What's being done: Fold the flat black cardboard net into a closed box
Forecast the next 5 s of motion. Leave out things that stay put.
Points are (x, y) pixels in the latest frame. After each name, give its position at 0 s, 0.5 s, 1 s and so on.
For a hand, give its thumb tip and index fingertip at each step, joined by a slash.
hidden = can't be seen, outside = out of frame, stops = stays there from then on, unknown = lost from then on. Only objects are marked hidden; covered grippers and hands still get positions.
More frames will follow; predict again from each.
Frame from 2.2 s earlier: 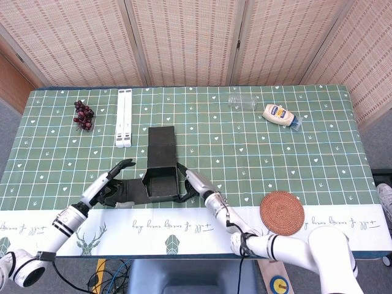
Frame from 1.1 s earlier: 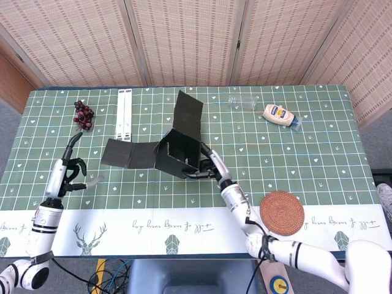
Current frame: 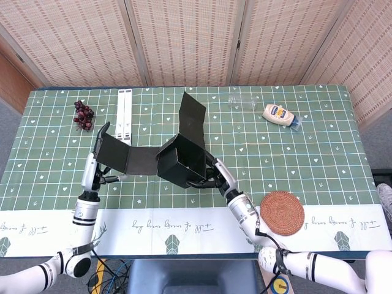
black cardboard box: (172, 149) (168, 159) (169, 163) (172, 164) (177, 167) (180, 168) (178, 172) (175, 174) (174, 174) (173, 176) (173, 178)
left robot hand: (127, 176)/(110, 123) (128, 175)/(109, 124) (137, 179)/(121, 131) (149, 185)/(142, 143) (161, 190)/(164, 157) (166, 192)/(174, 167) (165, 197)/(176, 174) (159, 203)/(171, 177) (157, 207)/(167, 180) (158, 208)/(165, 184) (160, 209)/(168, 188)
right robot hand: (187, 183)/(204, 151) (180, 192)/(196, 159) (178, 196)/(192, 163) (180, 198)/(192, 166) (183, 202)/(193, 170) (184, 203)/(194, 171) (185, 205)/(192, 172) (185, 206)/(189, 173) (186, 206)/(189, 173) (186, 208)/(189, 175) (186, 211)/(188, 177)

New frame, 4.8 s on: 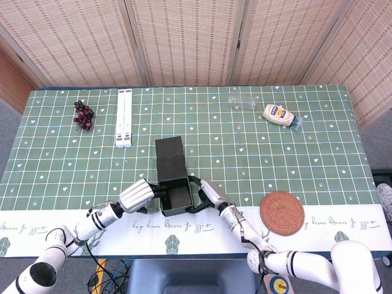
black cardboard box: (173, 178) (173, 179) (173, 181) (172, 181) (177, 176) (180, 168) (176, 167) (176, 170) stops
left robot hand: (159, 209)/(167, 187) (160, 209)/(168, 190) (160, 210)/(167, 191) (159, 211)/(166, 192) (156, 209)/(166, 186) (150, 200)/(161, 175) (144, 191)/(149, 162) (140, 186)/(138, 154) (140, 191)/(137, 153) (146, 211)/(141, 171) (162, 211)/(157, 173)
right robot hand: (186, 210)/(188, 176) (187, 212)/(188, 178) (186, 213)/(187, 179) (186, 213)/(186, 179) (188, 208)/(191, 175) (190, 201)/(195, 169) (187, 199)/(190, 166) (187, 205)/(190, 169) (205, 208)/(205, 166) (219, 181)/(225, 131) (225, 183)/(232, 135)

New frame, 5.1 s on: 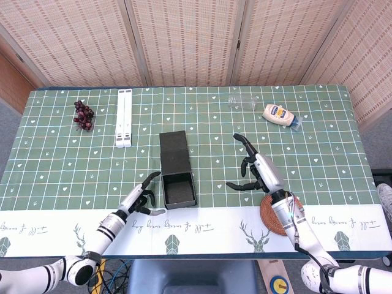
black cardboard box: (177, 171) (177, 171) (176, 169) (174, 166) (179, 173) (186, 184) (188, 198) (180, 191) (171, 185) stops
left robot hand: (165, 211)/(160, 173) (172, 207)/(162, 171) (171, 205)/(160, 171) (167, 205)/(157, 171) (168, 213)/(161, 175) (174, 216)/(169, 180) (171, 212)/(171, 178) (165, 200)/(164, 169) (156, 196)/(152, 159) (149, 197)/(141, 158) (141, 195)/(131, 155)
right robot hand: (226, 183)/(233, 135) (229, 183)/(236, 136) (228, 183)/(234, 140) (222, 183)/(228, 146) (201, 178)/(208, 144) (197, 170)/(190, 135) (170, 178)/(171, 147) (172, 194)/(168, 166) (178, 196)/(168, 168) (183, 198)/(161, 165) (182, 192)/(163, 173)

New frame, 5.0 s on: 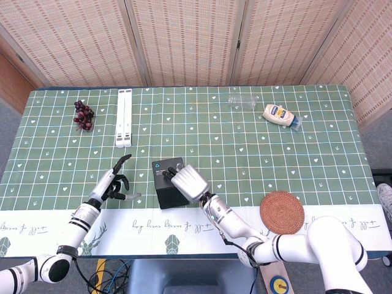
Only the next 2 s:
left robot hand: (141, 195)/(131, 155) (140, 194)/(130, 154) (127, 191)/(119, 150) (95, 194)/(88, 152) (69, 201)/(63, 160)
right robot hand: (182, 192)/(163, 173) (183, 188)/(167, 173) (205, 187)/(192, 170) (262, 184)/(254, 167) (303, 192)/(296, 174)

